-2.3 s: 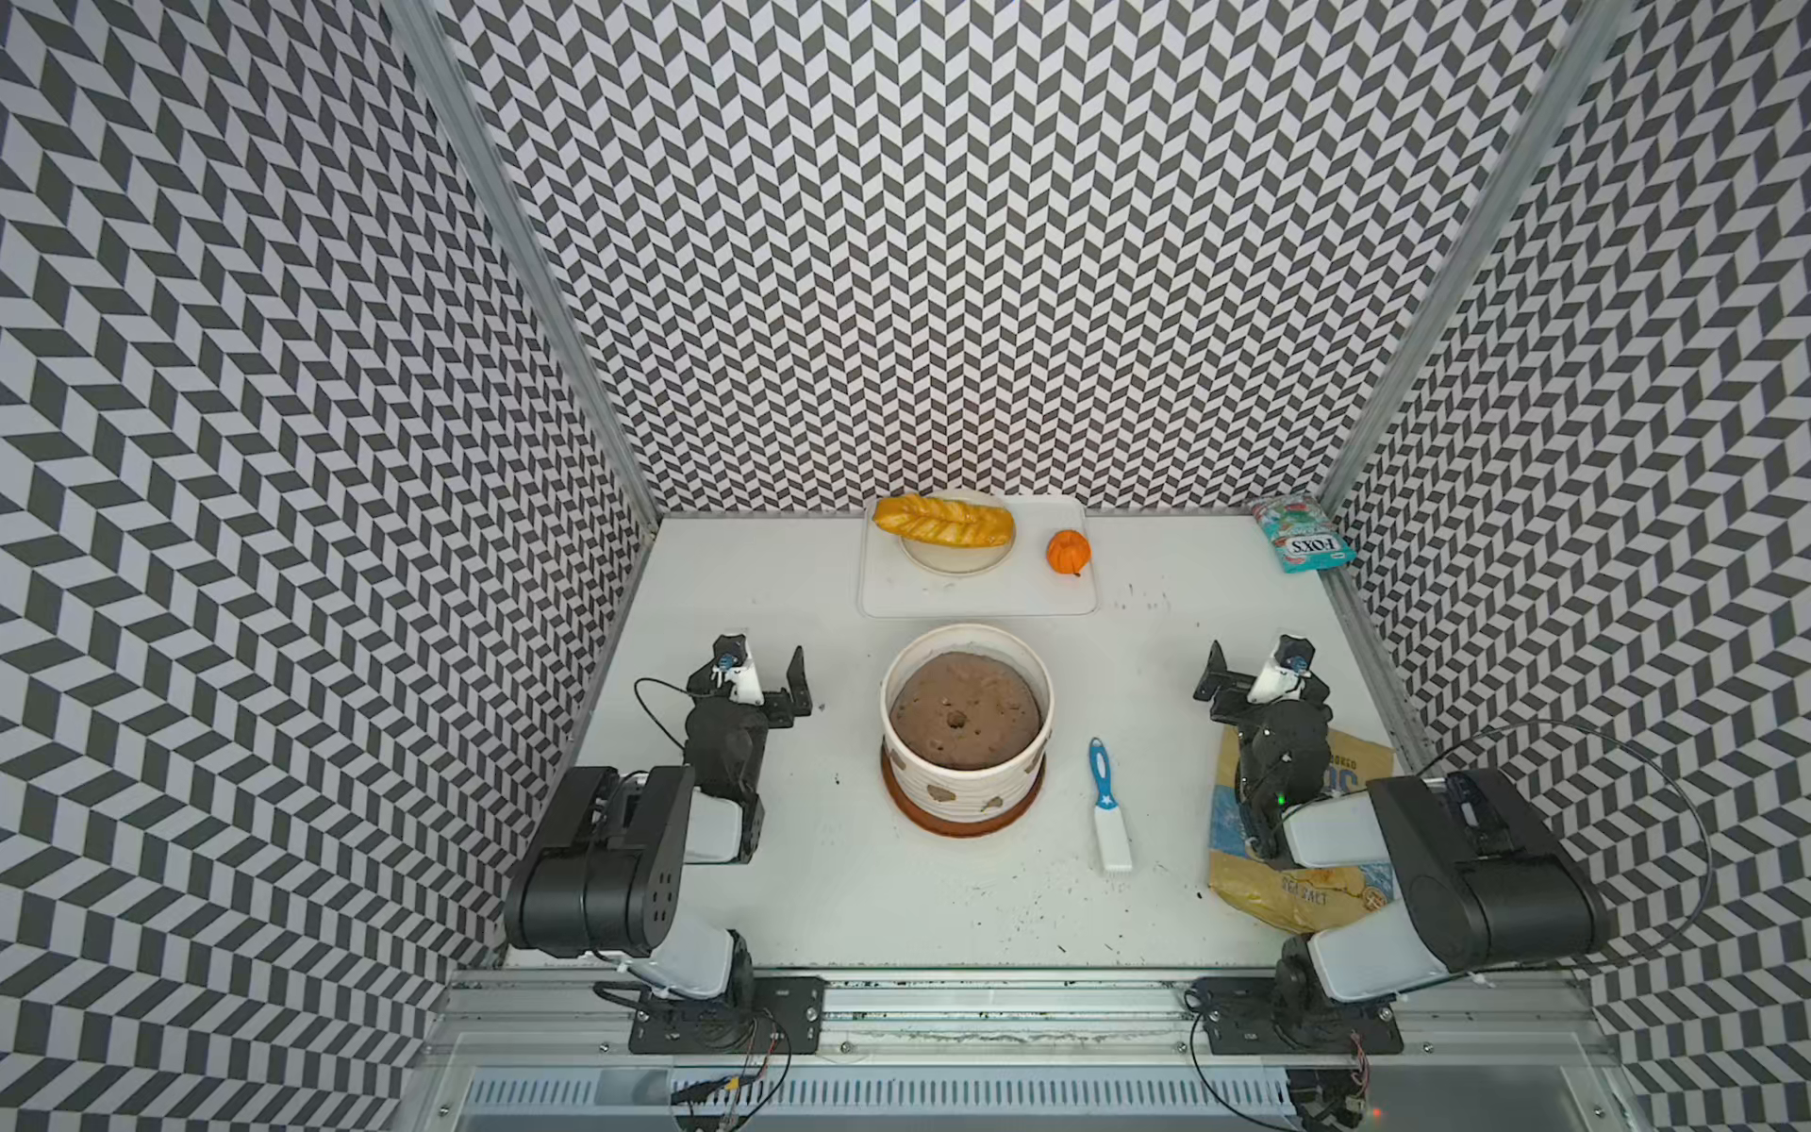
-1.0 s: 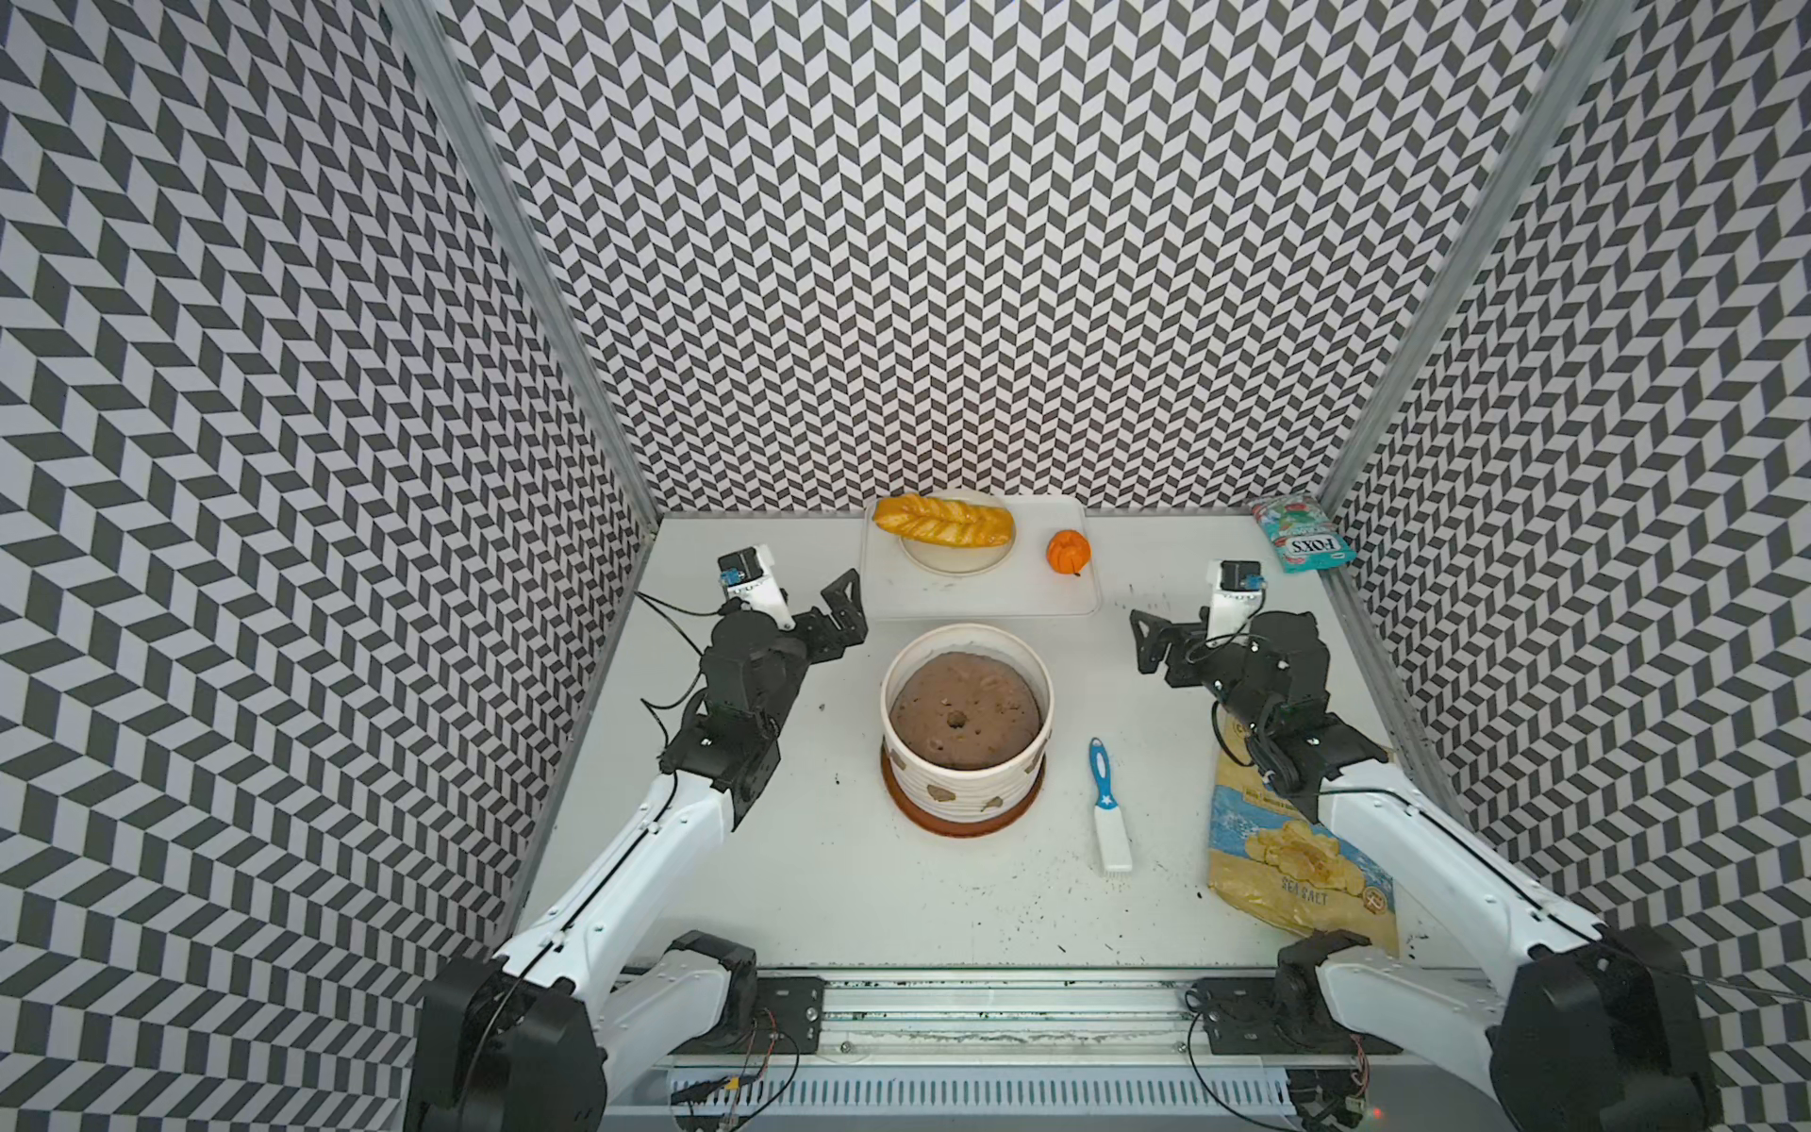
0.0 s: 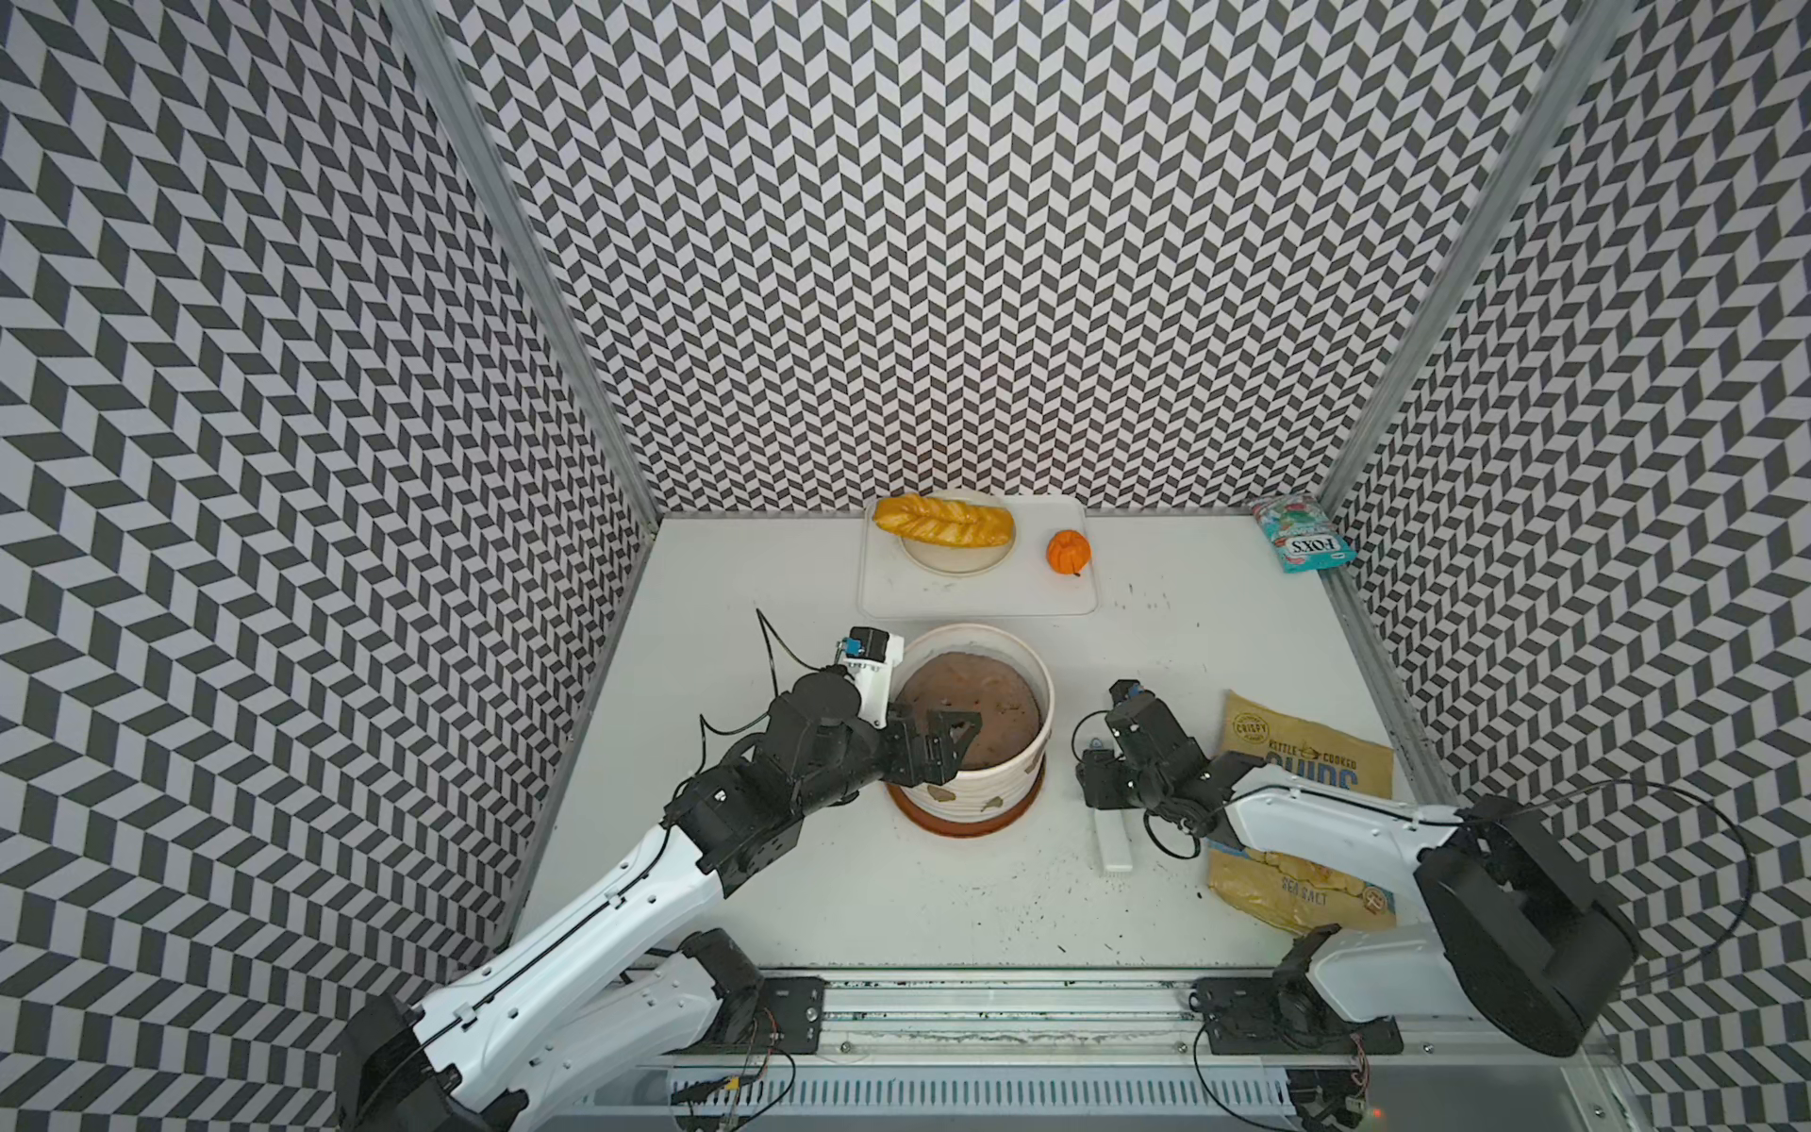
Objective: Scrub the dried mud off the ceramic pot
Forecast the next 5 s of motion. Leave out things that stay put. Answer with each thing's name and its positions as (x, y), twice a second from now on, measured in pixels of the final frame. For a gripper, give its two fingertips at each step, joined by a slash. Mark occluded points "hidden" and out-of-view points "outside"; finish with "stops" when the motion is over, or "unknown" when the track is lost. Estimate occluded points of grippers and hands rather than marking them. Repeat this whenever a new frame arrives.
blue and white scrub brush: (1106, 807) (1116, 799) (1120, 771) (1102, 663) (1088, 616) (1075, 617) (1058, 631) (1042, 645) (1034, 655) (1032, 662) (1030, 669)
left gripper: (971, 713)/(965, 747) (978, 712)/(968, 746) (996, 705)/(987, 737) (1055, 681)/(1068, 700) (1071, 664)/(1091, 678) (1056, 655)/(1070, 670) (1036, 652)/(1044, 668) (1016, 649)/(1018, 666) (1006, 649)/(1006, 667) stops
right gripper: (1084, 770)/(1118, 770) (1095, 771)/(1126, 768) (1100, 749)/(1128, 745) (1084, 633)/(1111, 635) (1077, 583)/(1102, 590) (1077, 581)/(1097, 600) (1082, 584)/(1088, 628) (1087, 587)/(1079, 657) (1088, 600)/(1074, 675) (1086, 619)/(1072, 686) (1084, 639)/(1070, 697)

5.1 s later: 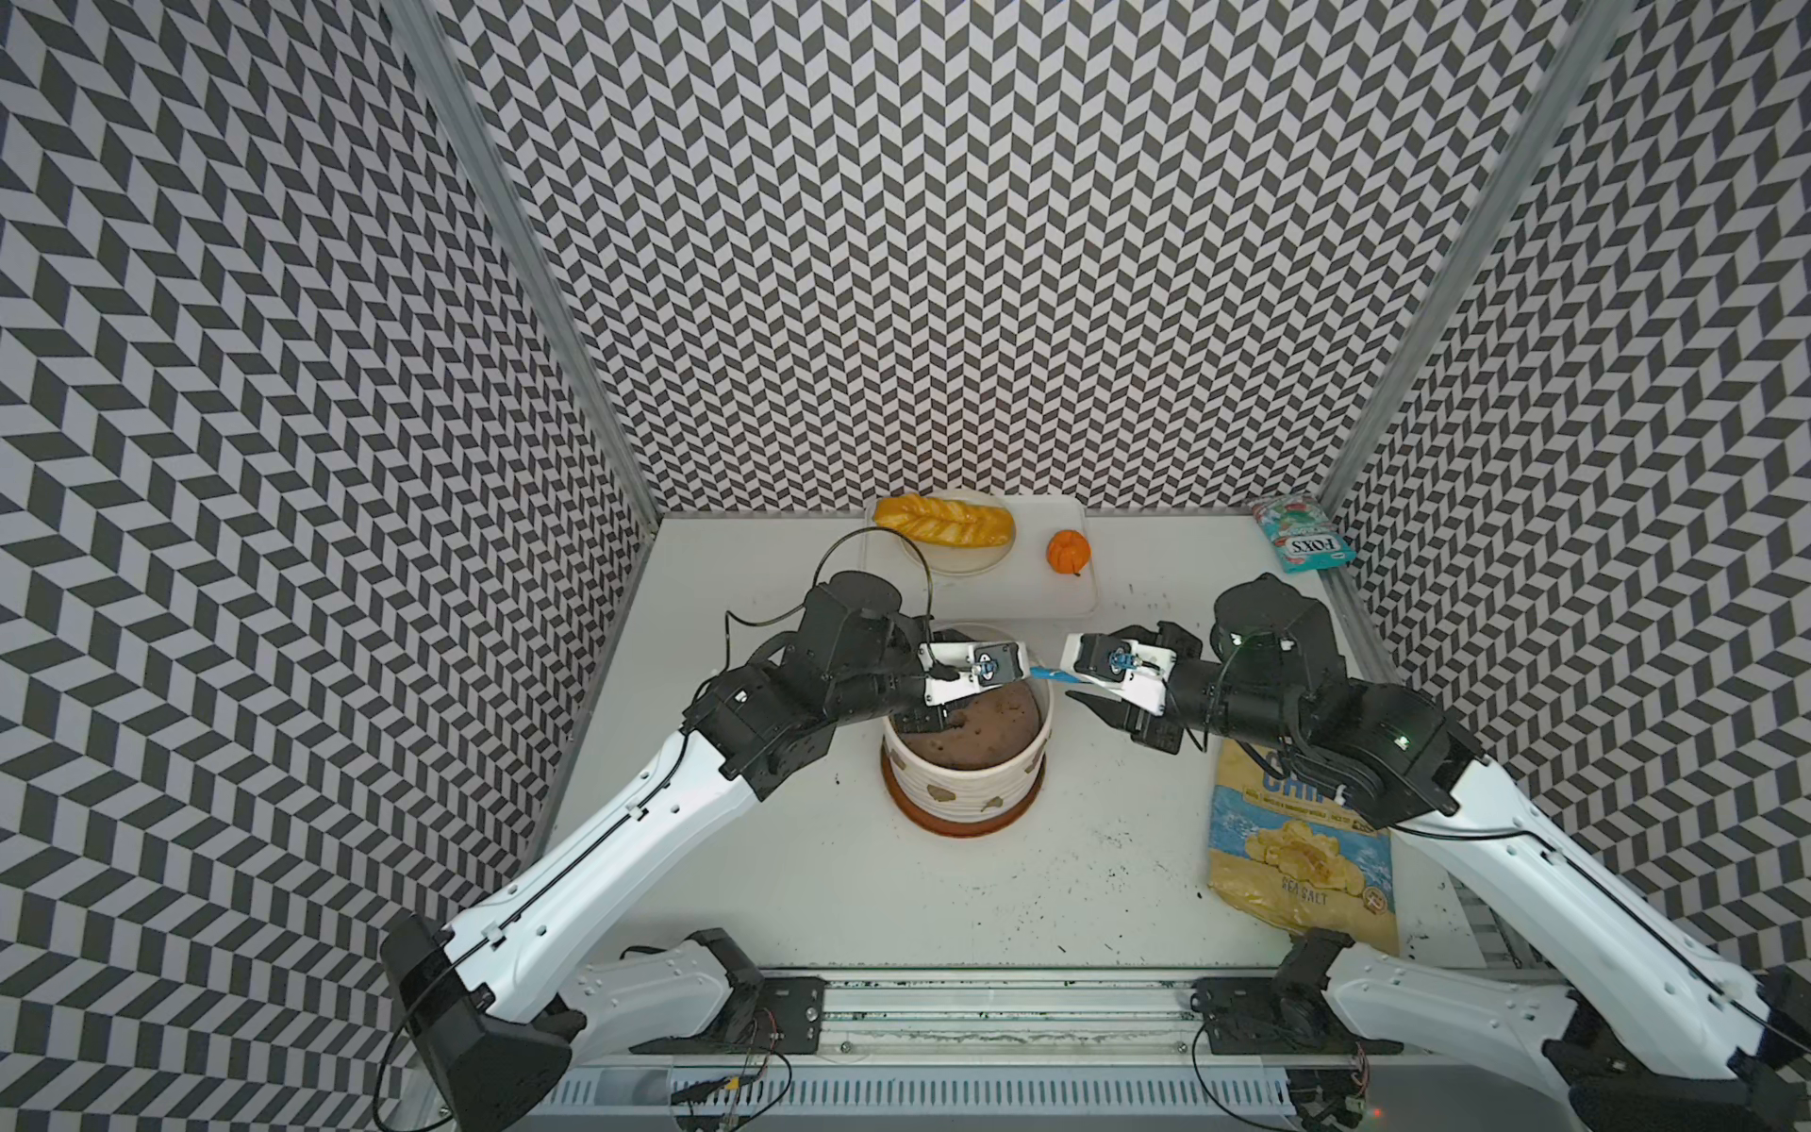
blue and white scrub brush: (1030, 671) (1027, 676) (1024, 679) (1027, 670) (1034, 693) (1028, 713) (1028, 721) (1019, 760) (1010, 800) (1001, 820) (991, 811)
left gripper: (1002, 654)/(1002, 674) (1002, 657)/(1002, 676) (990, 640)/(996, 691) (941, 581)/(994, 660) (916, 590)/(964, 613) (889, 613)/(904, 628) (881, 639)/(901, 666) (885, 664)/(906, 683) (889, 689)/(911, 700) stops
right gripper: (1084, 642)/(1070, 699) (1081, 668)/(1072, 696) (1075, 682)/(1067, 699) (1075, 673)/(1064, 692) (1072, 693)/(1064, 713) (1073, 716)/(1065, 736) (1074, 723)/(1065, 743) (1067, 758)/(1058, 778) (1060, 794)/(1051, 814) (1050, 814)/(1041, 834) (1036, 812)/(1026, 830)

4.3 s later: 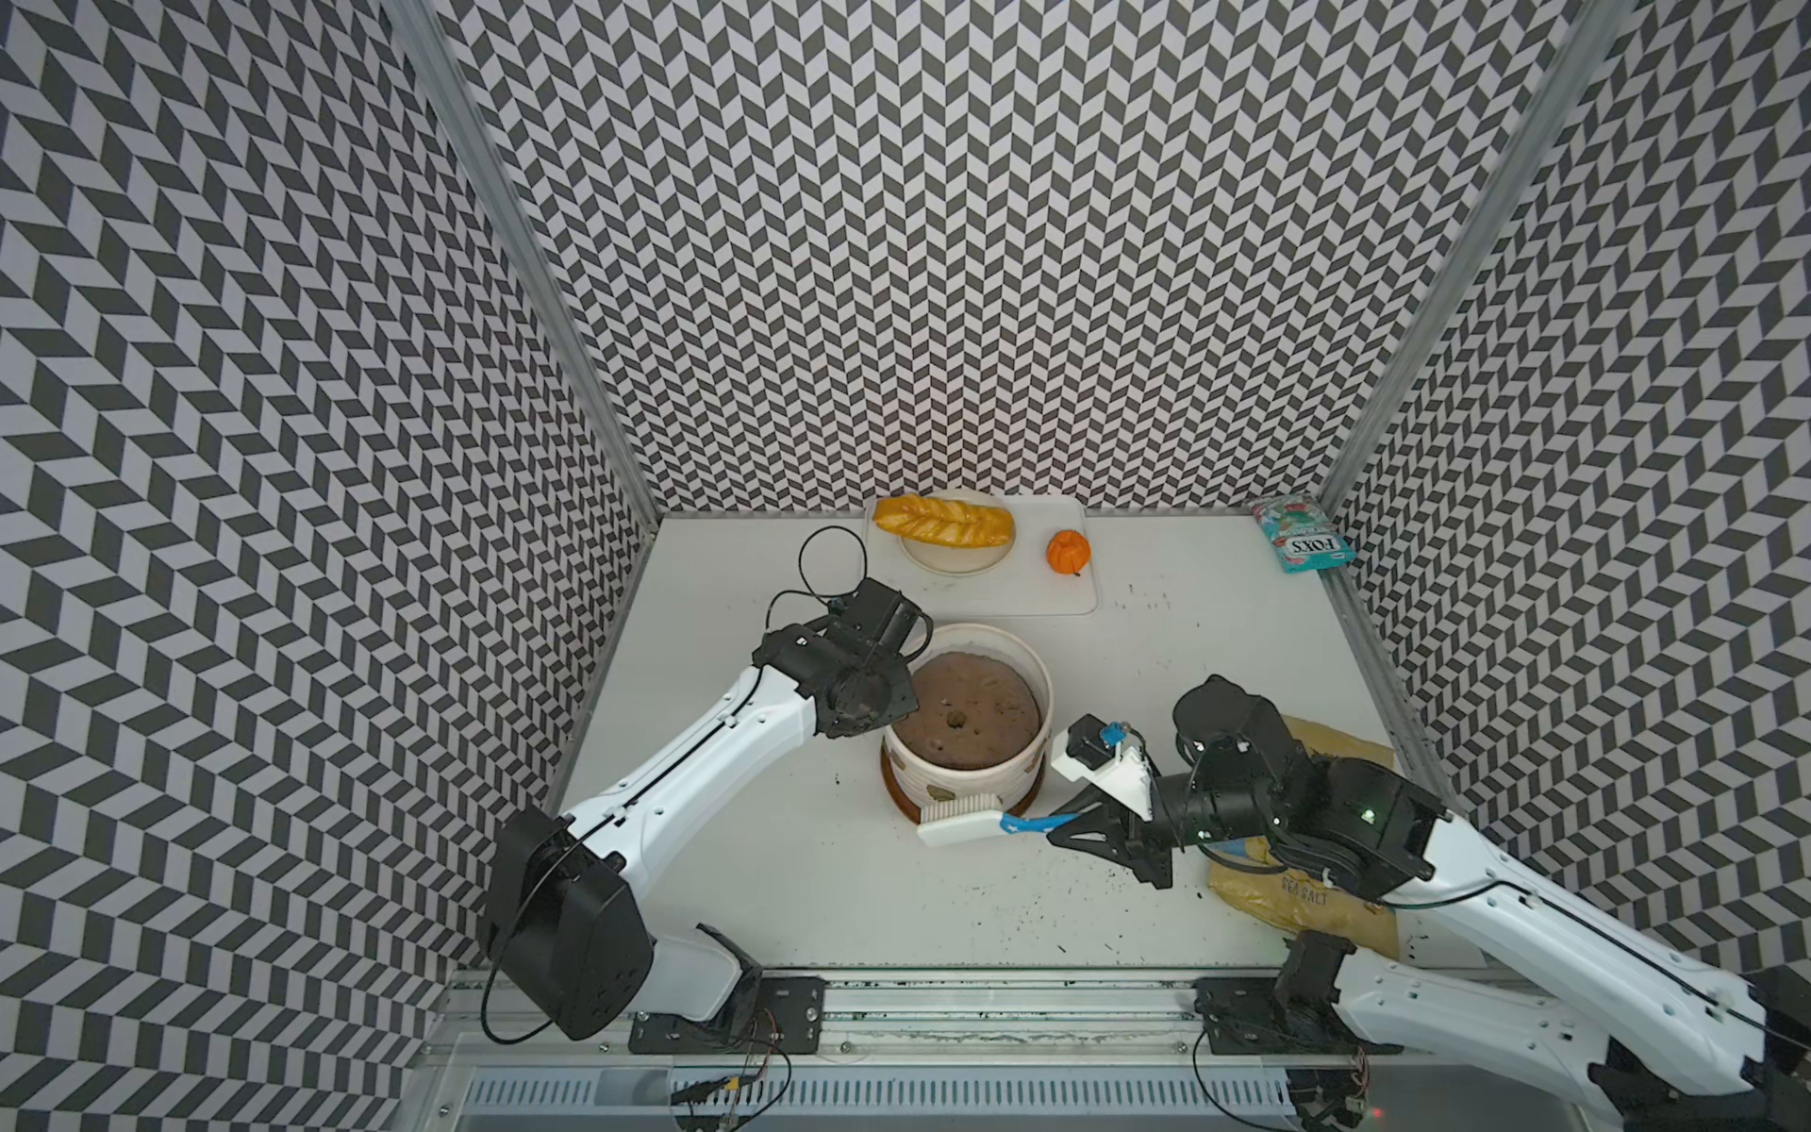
blue and white scrub brush: (1005, 824) (995, 815) (985, 806) (982, 807) (986, 815) (980, 791) (989, 786) (1010, 792) (1009, 794) (993, 791) (985, 773)
dried mud flake: (993, 801) (993, 794) (993, 788) (994, 785) (994, 797) (985, 841) stops
left gripper: (891, 705)/(914, 710) (889, 701)/(913, 706) (887, 698)/(912, 702) (884, 694)/(909, 697) (879, 689)/(905, 692) (877, 683)/(902, 686) (875, 672)/(900, 679) (877, 668)/(903, 676) stops
right gripper: (1055, 815)/(1047, 835) (1041, 813)/(1032, 832) (1027, 811)/(1017, 828) (1021, 815)/(1009, 832) (1024, 821)/(1012, 838) (1022, 798)/(1011, 815) (1028, 787)/(1016, 804) (1043, 786)/(1031, 806) (1044, 787)/(1032, 807) (1034, 782)/(1024, 802) (1027, 764)/(1020, 784)

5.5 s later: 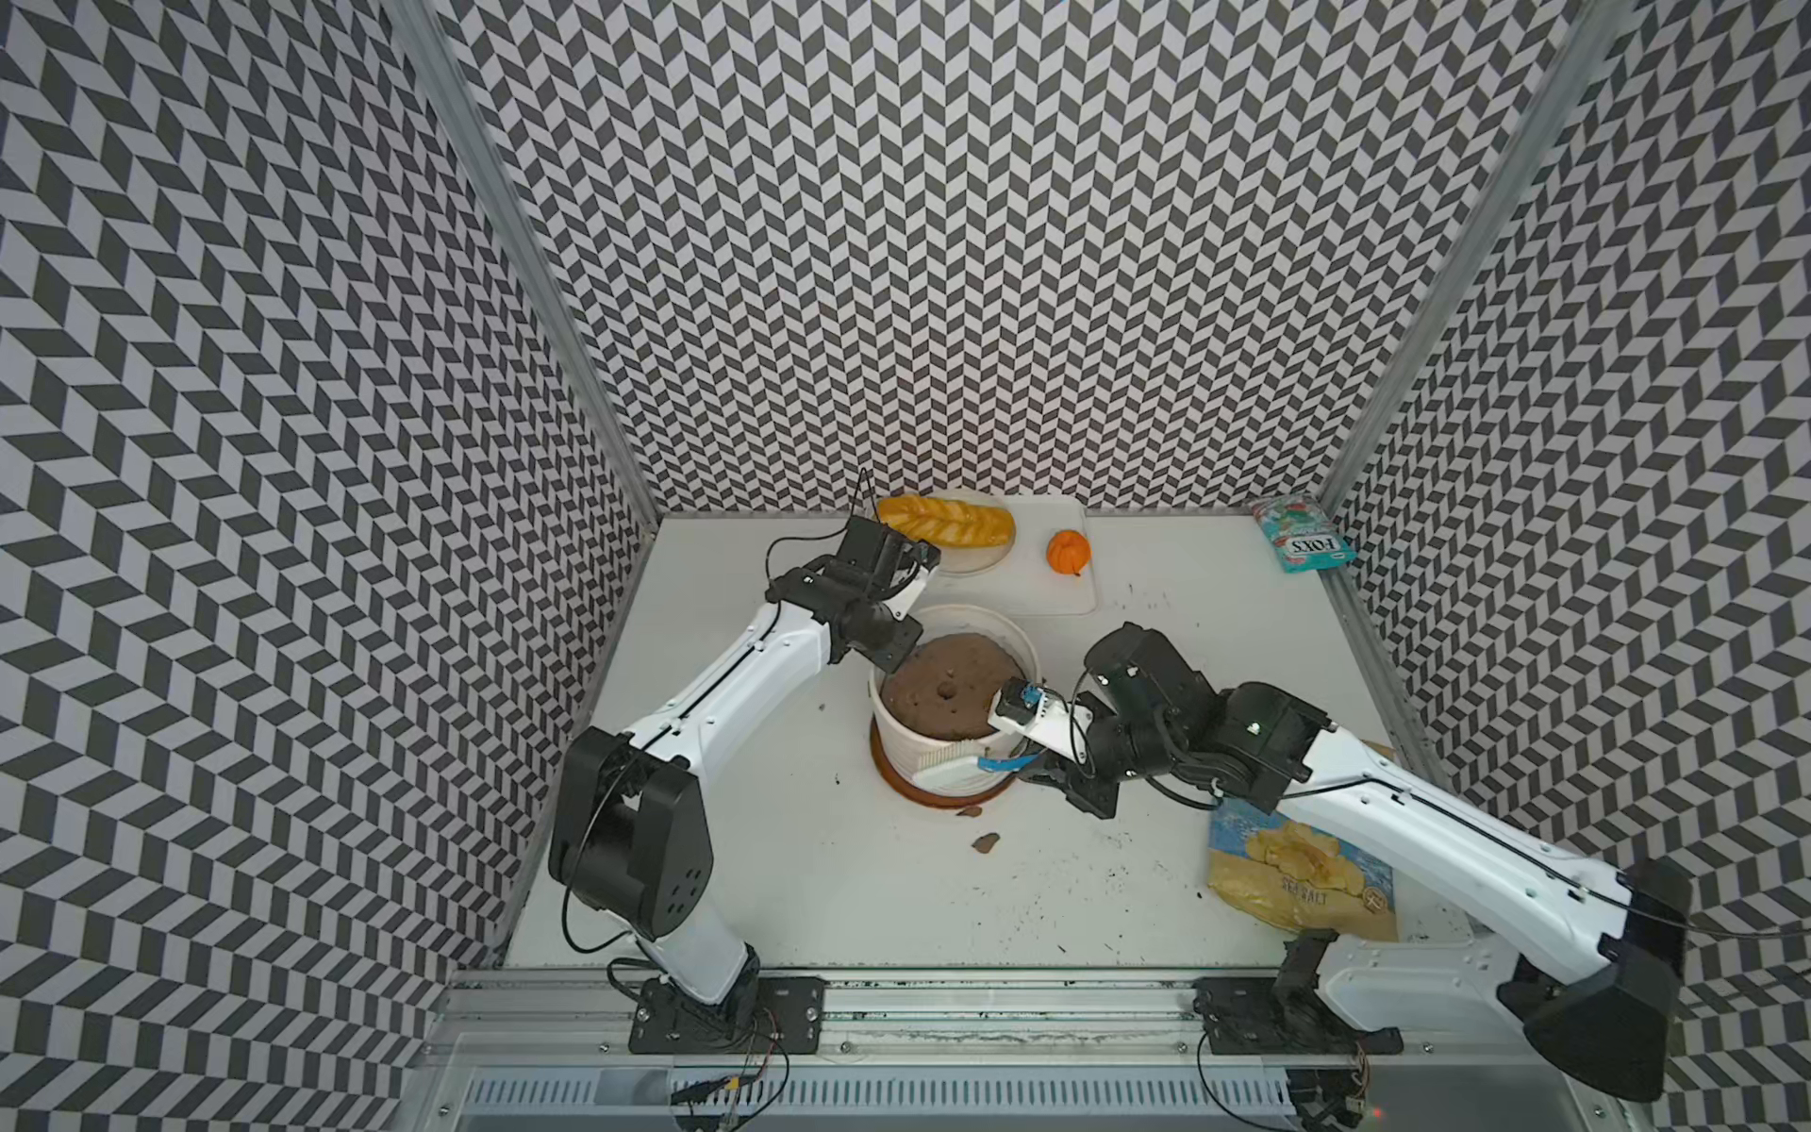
blue and white scrub brush: (985, 767) (996, 781) (1008, 795) (999, 798) (989, 793) (988, 796) (990, 805) (990, 812) (988, 812) (986, 807) (988, 797)
left gripper: (883, 657)/(900, 665) (883, 657)/(900, 665) (883, 657)/(900, 665) (886, 648)/(905, 655) (888, 632)/(905, 645) (888, 666)/(908, 673) (894, 705)/(915, 701) (903, 724)/(923, 713) (905, 718)/(928, 706) (894, 705)/(919, 699) (887, 692)/(912, 691)
right gripper: (1027, 756)/(1022, 775) (1039, 771)/(1032, 791) (1050, 786)/(1042, 806) (1040, 787)/(1033, 807) (1031, 782)/(1023, 801) (1031, 785)/(1022, 807) (1033, 794)/(1024, 815) (1033, 801)/(1024, 821) (1030, 801)/(1022, 821) (1026, 795)/(1018, 815) (1024, 787)/(1016, 807)

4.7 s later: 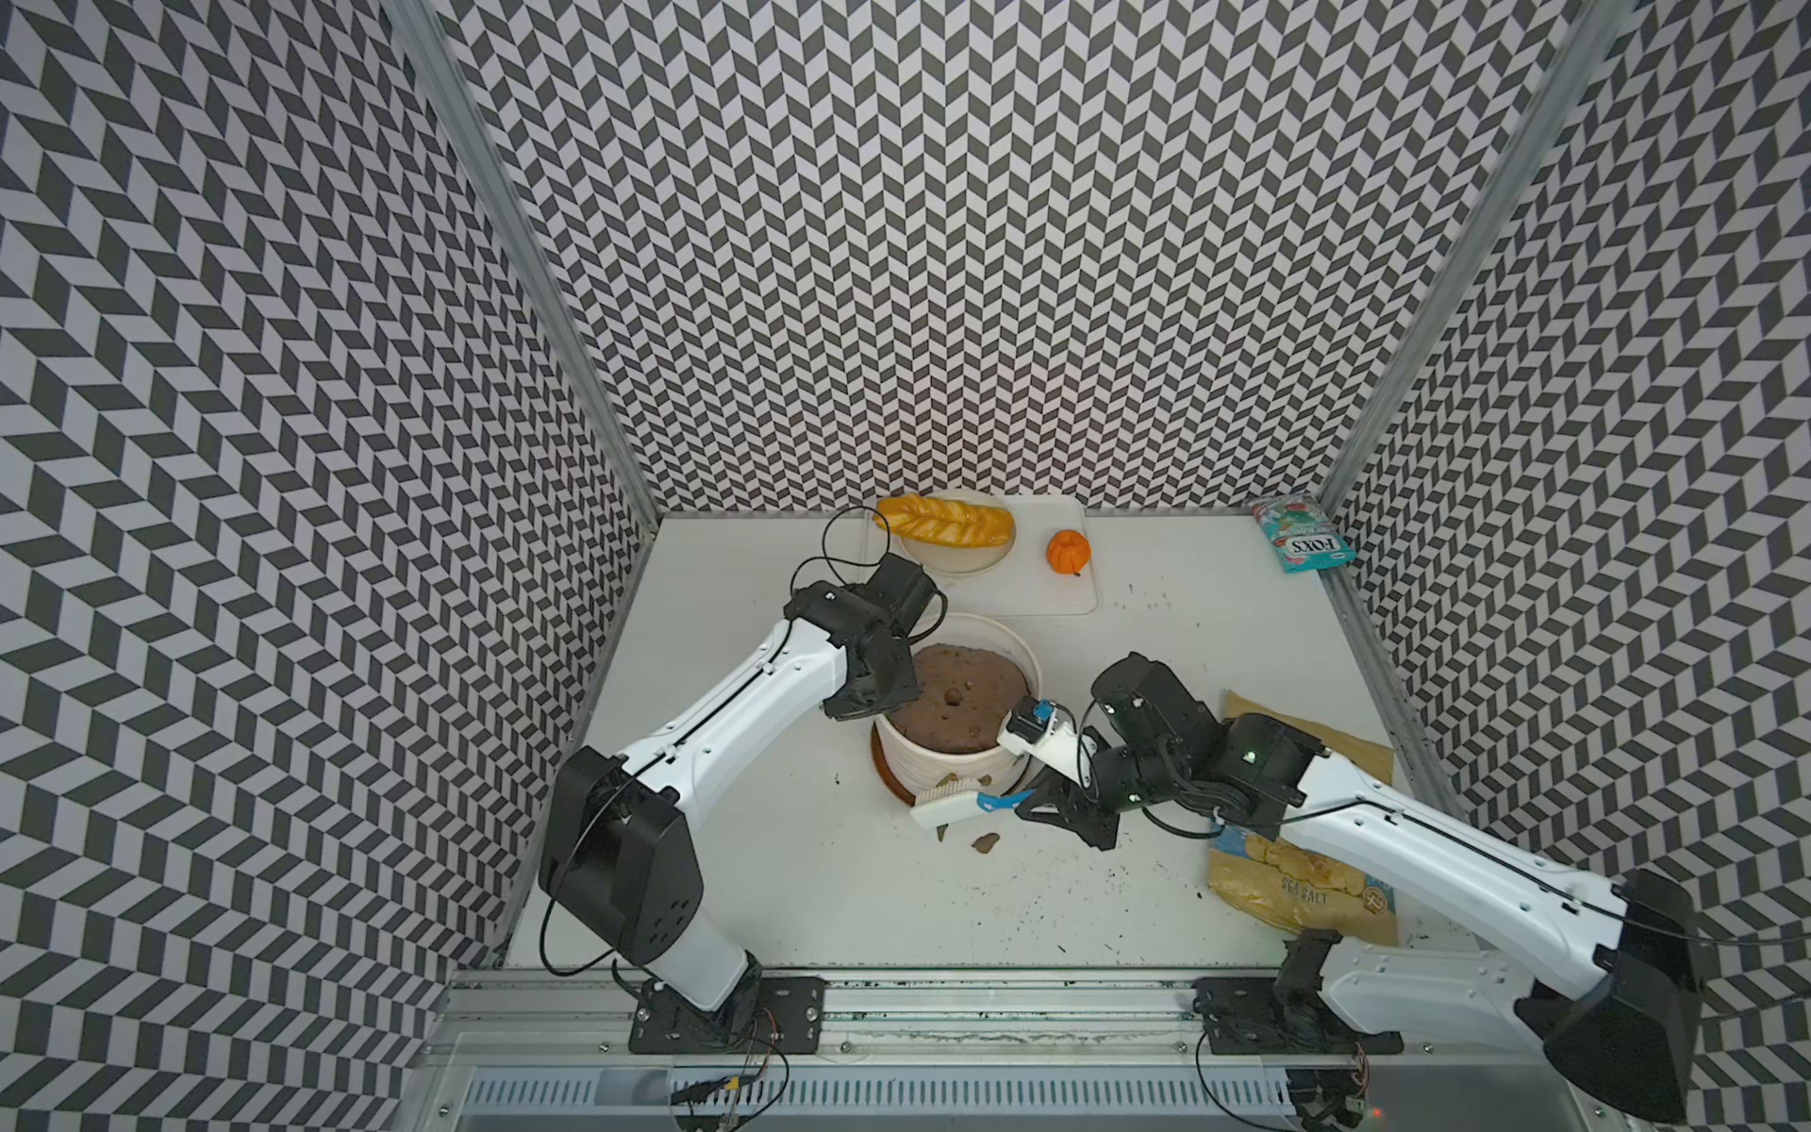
blue and white scrub brush: (985, 804) (990, 792) (999, 790) (994, 784) (989, 779) (1007, 778) (1019, 775) (1019, 764) (1053, 761) (1005, 801) (1006, 795)
left gripper: (888, 699)/(914, 696) (886, 688)/(911, 688) (888, 676)/(914, 679) (887, 673)/(913, 677) (886, 669)/(911, 674) (888, 662)/(911, 671) stops
right gripper: (1024, 792)/(1016, 812) (1024, 784)/(1016, 804) (1033, 781)/(1024, 801) (1029, 776)/(1020, 794) (1025, 771)/(1017, 788) (1041, 770)/(1033, 790) (1053, 770)/(1044, 790) (1055, 756)/(1047, 775) (1084, 756)/(1075, 775) (1039, 790)/(1033, 806) (1038, 783)/(1033, 801)

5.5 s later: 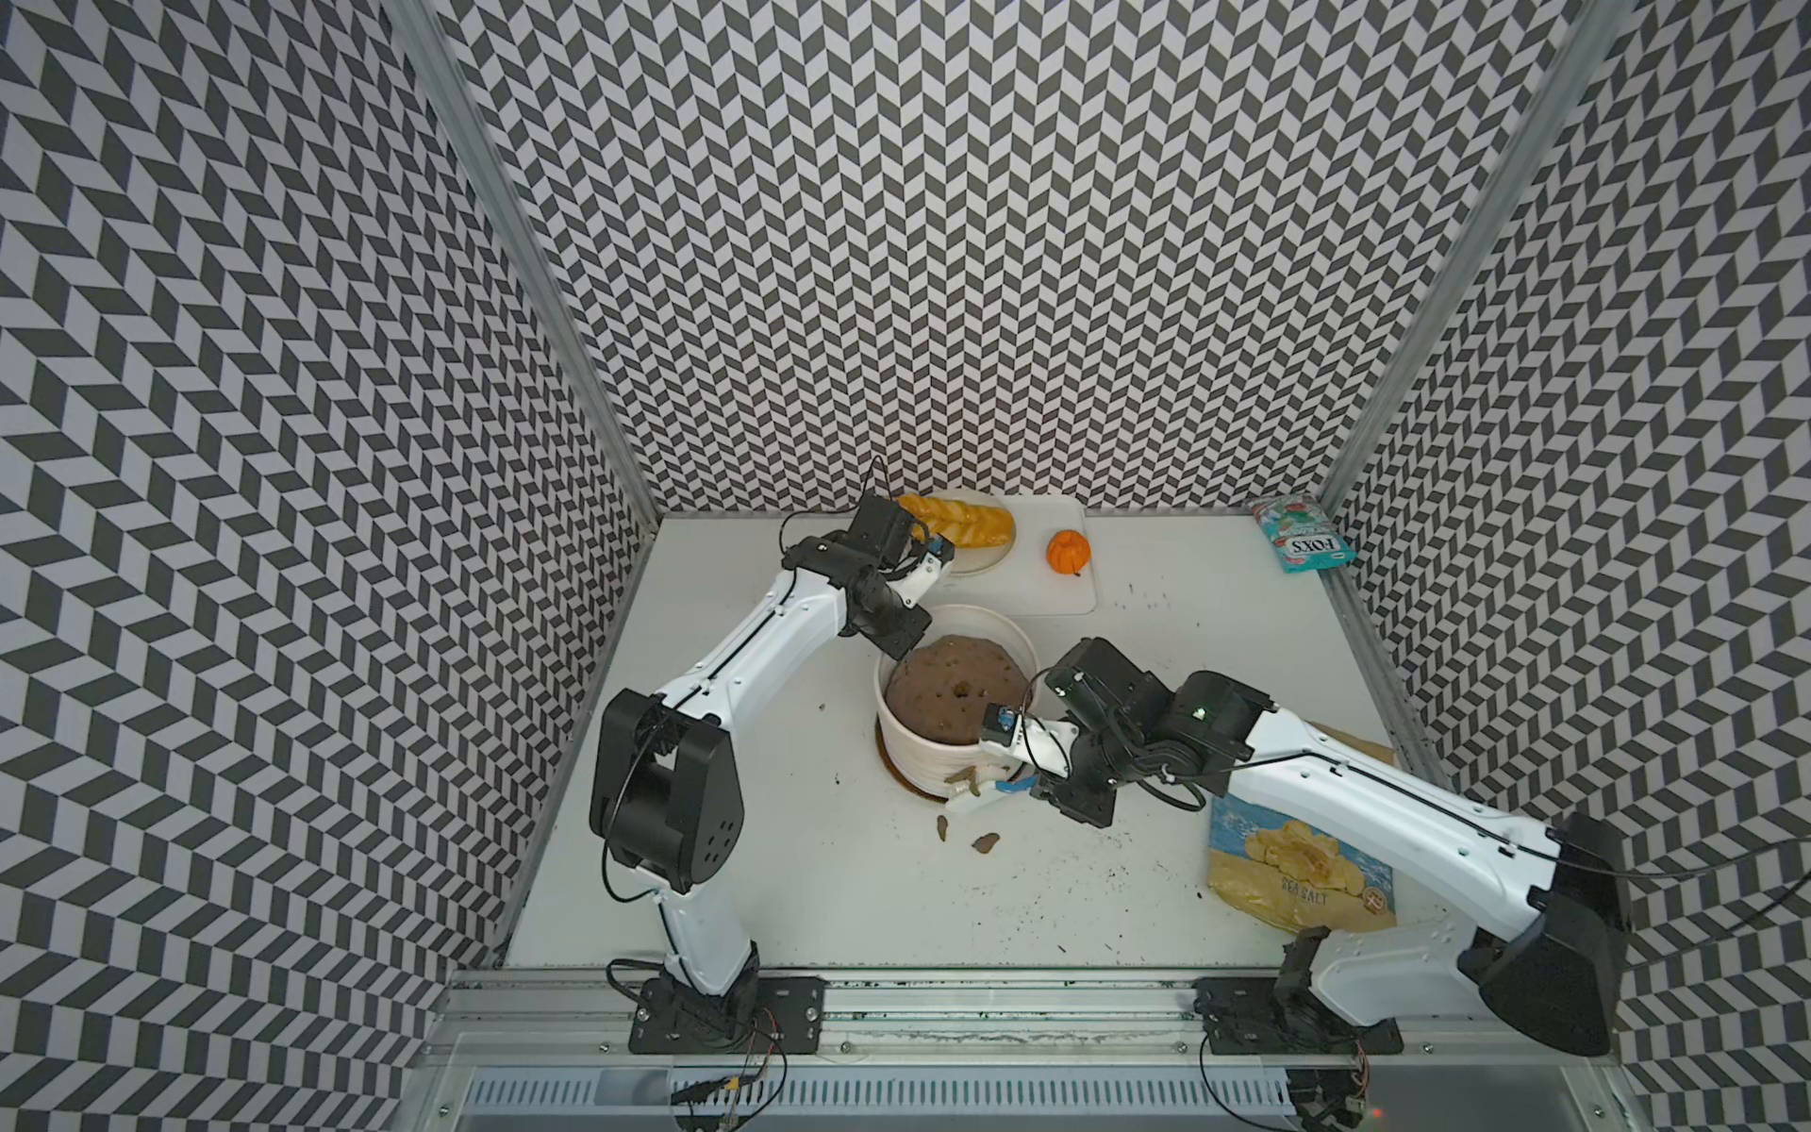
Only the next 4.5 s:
blue and white scrub brush: (1007, 790) (1053, 764) (1042, 789) (1037, 792) (1044, 770) (1033, 792) (995, 804) stops
left gripper: (888, 645)/(905, 657) (888, 645)/(905, 657) (888, 645)/(905, 657) (888, 645)/(905, 657) (888, 645)/(905, 657) (886, 640)/(905, 648) (890, 618)/(908, 627) (891, 659)/(913, 668) (889, 698)/(914, 695) (899, 728)/(922, 715)
right gripper: (1038, 775)/(1033, 795) (1072, 758)/(1067, 778) (1067, 781)/(1062, 801) (1062, 786)/(1056, 806) (1064, 767)/(1058, 787) (1061, 781)/(1055, 801) (1033, 791)/(1025, 810) stops

